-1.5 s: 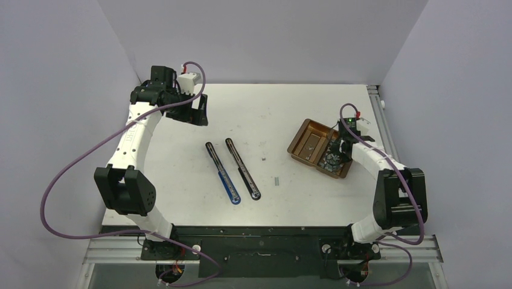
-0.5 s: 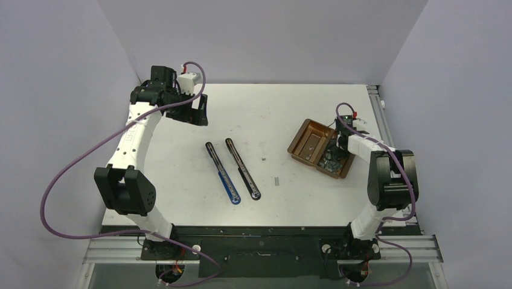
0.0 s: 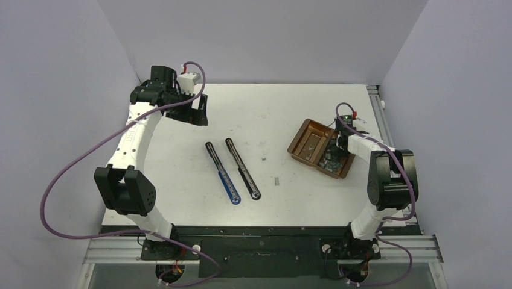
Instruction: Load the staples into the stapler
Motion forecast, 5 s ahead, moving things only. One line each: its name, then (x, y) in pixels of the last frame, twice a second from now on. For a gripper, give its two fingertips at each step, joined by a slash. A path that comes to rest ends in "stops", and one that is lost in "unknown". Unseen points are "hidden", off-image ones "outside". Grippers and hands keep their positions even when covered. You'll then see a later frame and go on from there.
robot's right gripper: (335, 151)/(339, 154) (337, 150)/(339, 152) (338, 145)/(342, 148) (334, 148)/(342, 153) (337, 149)/(342, 152) (339, 149)/(341, 151) (341, 143)/(343, 144) (336, 154)/(343, 160) (335, 153)/(340, 158) (336, 154)/(338, 155) (338, 150)/(340, 151)

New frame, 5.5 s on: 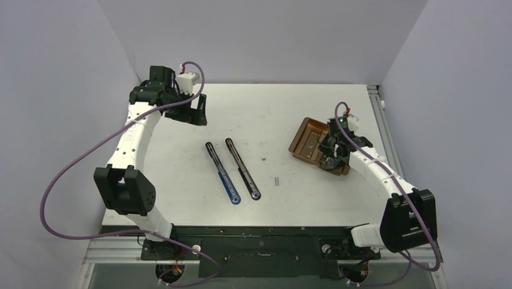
robot's right gripper: (321, 148)/(323, 149) (282, 156)/(284, 157) (271, 159)/(274, 159) (277, 153)/(285, 154) (331, 141)/(341, 146) (335, 147)/(342, 152) (338, 149)/(345, 154) (340, 147)/(345, 150) (342, 147)/(344, 149) (342, 148)/(344, 150) (335, 140)/(338, 141)

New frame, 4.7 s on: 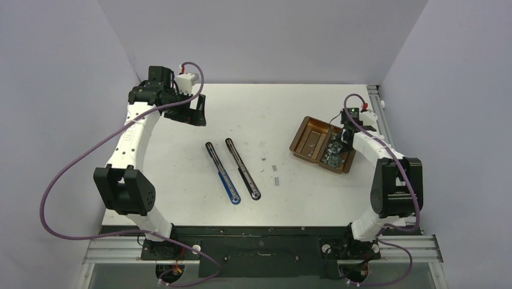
robot's left gripper: (185, 118)/(206, 124) (185, 118)/(206, 124) (185, 118)/(206, 123) (185, 118)/(206, 123) (184, 117)/(205, 122) (185, 117)/(206, 122) (187, 113)/(207, 118) (189, 109)/(209, 113) stops
robot's right gripper: (343, 142)/(345, 144) (307, 145)/(309, 146) (278, 157)/(280, 158) (271, 160)/(274, 160) (277, 145)/(285, 146) (333, 139)/(340, 143) (334, 150)/(341, 154) (331, 153)/(338, 158) (330, 152)/(336, 156) (333, 153)/(335, 155) (335, 146)/(337, 147)

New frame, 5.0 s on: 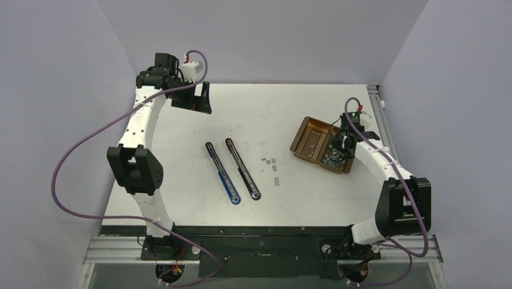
long staple strip: (277, 181) (277, 181) (277, 181) (277, 181) hidden hidden hidden hidden hidden (252, 141) (246, 141)
robot's left gripper: (192, 108)/(211, 112) (190, 107)/(210, 112) (190, 111)/(210, 115) (189, 111)/(209, 115) (187, 111)/(208, 116) (169, 123)/(192, 127) (169, 126)/(192, 129) (169, 125)/(192, 129) (181, 126)/(201, 135) (216, 127)/(223, 156) (226, 125)/(230, 145)
robot's right gripper: (334, 145)/(336, 146) (292, 153)/(295, 154) (279, 164)/(282, 164) (281, 166)/(288, 167) (278, 170)/(290, 169) (265, 184)/(281, 181) (270, 183)/(282, 181) (274, 180)/(277, 180) (266, 167)/(269, 167) (250, 139)/(252, 139) (244, 137)/(244, 139)

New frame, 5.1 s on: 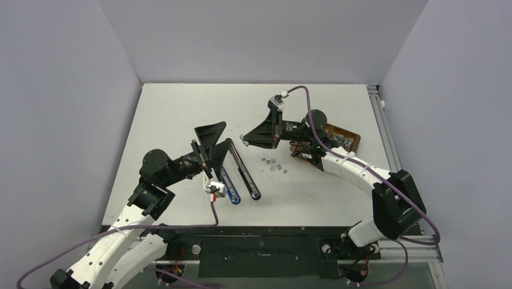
long staple strip: (244, 141) (242, 143) (241, 147) (245, 154) (249, 160) hidden hidden hidden hidden hidden (274, 196)
robot's left gripper: (226, 123)/(231, 140) (238, 132)/(238, 141) (240, 134)/(240, 139) (240, 136)/(239, 137) (245, 146)/(244, 147) (270, 181)/(268, 181) (275, 193)/(273, 193) (276, 193)/(273, 193) (279, 190)/(270, 191) (260, 131)/(247, 148) (208, 108)/(219, 132)
robot's right gripper: (244, 138)/(244, 140) (243, 140)/(242, 142) (239, 143)/(238, 145) (238, 142)/(238, 144) (257, 124)/(261, 134) (278, 125)/(291, 134) (289, 128)/(304, 136) (292, 128)/(307, 136) (293, 134)/(311, 142) (285, 167)/(306, 169) (269, 177)/(283, 176)

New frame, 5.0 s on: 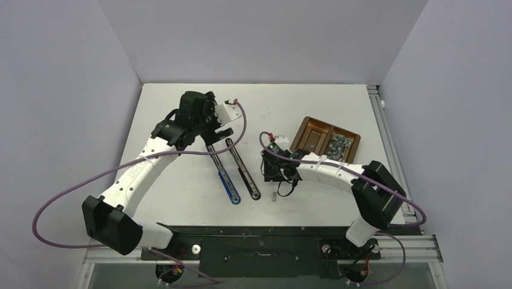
short staple strip: hidden hidden hidden hidden hidden hidden (272, 148) (267, 140) (258, 137) (255, 141) (254, 142)
robot's left gripper: (206, 108)/(218, 132) (207, 113)/(221, 136) (211, 114)/(224, 137) (215, 115)/(227, 139) (217, 116)/(229, 140) (218, 116)/(230, 140) (219, 121)/(231, 145) (240, 125)/(244, 150) (250, 124)/(252, 143) (255, 131)/(255, 142) (256, 134)/(256, 139)
robot's right gripper: (269, 178)/(280, 177) (266, 173)/(278, 173) (269, 167)/(276, 167) (270, 167)/(275, 167) (270, 168)/(275, 168) (271, 169)/(274, 169) (271, 164)/(274, 164) (267, 140)/(268, 141) (260, 138)/(260, 139) (257, 140)/(258, 142) (255, 143)/(255, 144)

